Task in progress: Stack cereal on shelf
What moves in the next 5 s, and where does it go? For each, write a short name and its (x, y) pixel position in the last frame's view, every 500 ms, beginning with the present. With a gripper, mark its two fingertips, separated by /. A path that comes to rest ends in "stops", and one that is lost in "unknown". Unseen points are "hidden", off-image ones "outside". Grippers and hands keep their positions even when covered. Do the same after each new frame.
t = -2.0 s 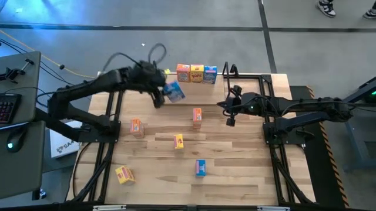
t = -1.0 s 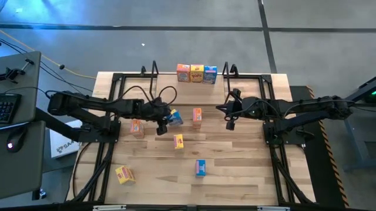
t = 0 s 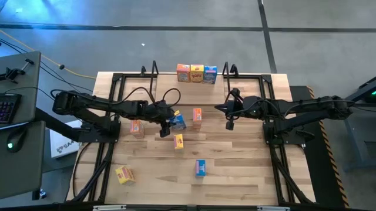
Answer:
blue cereal box: (177, 122) (179, 123) (179, 123) (179, 123) (179, 123) (179, 123) (180, 116) (183, 99) (202, 86) (210, 82) (210, 82)
robot's left gripper: (175, 118)/(176, 124) (176, 115)/(178, 124) (176, 112)/(176, 121) (162, 109)/(162, 115) (158, 109)/(159, 114) stops
robot's right gripper: (214, 107)/(214, 107) (214, 107)/(214, 107) (211, 108)/(212, 104) (190, 121)/(192, 110) (179, 125)/(180, 115) (180, 126)/(180, 116) (179, 124)/(180, 119) (183, 106)/(183, 100) (204, 89)/(205, 84) (210, 85)/(210, 81) (210, 85)/(211, 78)

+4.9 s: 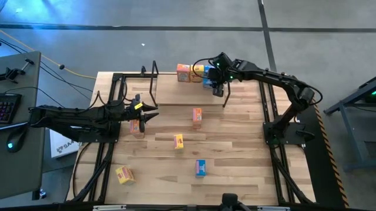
robot's right gripper: (210, 85)/(211, 79) (210, 81)/(211, 73) (219, 82)/(219, 81) (216, 80)/(216, 79) (213, 94)/(213, 93) (203, 114)/(207, 110) (194, 114)/(205, 111) (191, 115)/(201, 112) (194, 116)/(201, 113) (189, 110)/(195, 105) (190, 120)/(198, 111)

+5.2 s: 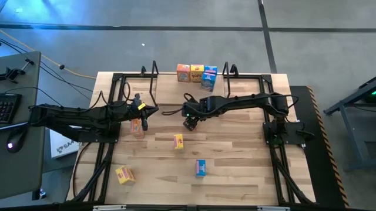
orange cereal box: (195, 118) (194, 116) (191, 107) (187, 93) (183, 80) stops
robot's right gripper: (190, 119)/(198, 111) (190, 118)/(194, 113) (182, 104)/(184, 99) (182, 88)/(183, 83) (181, 86)/(182, 81) (180, 85)/(181, 77) (180, 79)/(182, 70) (181, 94)/(181, 93) (184, 84)/(184, 84) (184, 83)/(184, 83) (182, 127)/(184, 125)

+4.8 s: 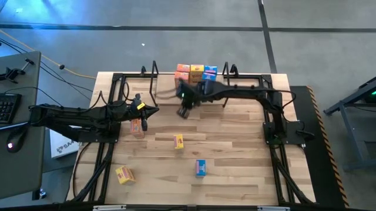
robot's right gripper: (183, 105)/(183, 105) (178, 140)/(187, 134) (174, 140)/(185, 135) (173, 142)/(184, 136) (176, 143)/(184, 138) (175, 131)/(180, 125) (187, 101)/(191, 94) (182, 133)/(189, 124) (179, 142)/(187, 133) (179, 143)/(185, 136) (178, 144)/(185, 136)

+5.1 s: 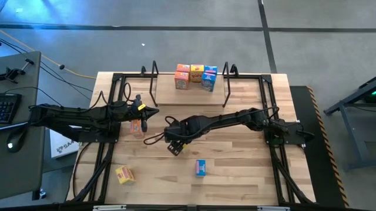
yellow cereal box: (182, 142) (182, 142) hidden hidden hidden hidden (196, 84) stops
robot's right gripper: (177, 145)/(185, 136) (178, 143)/(186, 134) (180, 147)/(187, 139) (181, 143)/(184, 138) (190, 110)/(191, 104) (195, 86)/(196, 80) (194, 86)/(195, 81) (195, 85)/(196, 79) (193, 81)/(195, 74) (208, 79)/(216, 72) (208, 83)/(216, 76)

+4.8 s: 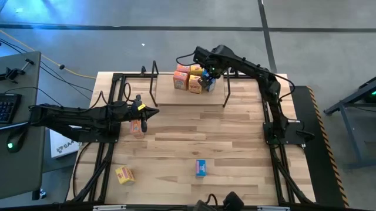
robot's right gripper: (209, 82)/(217, 76) (208, 82)/(214, 76) (212, 82)/(214, 78) (215, 84)/(216, 80) (211, 84)/(213, 77) (206, 80)/(208, 73) (197, 91)/(197, 91) (196, 88)/(196, 88) (196, 85)/(196, 85) (197, 84)/(197, 84) (210, 68)/(214, 65)

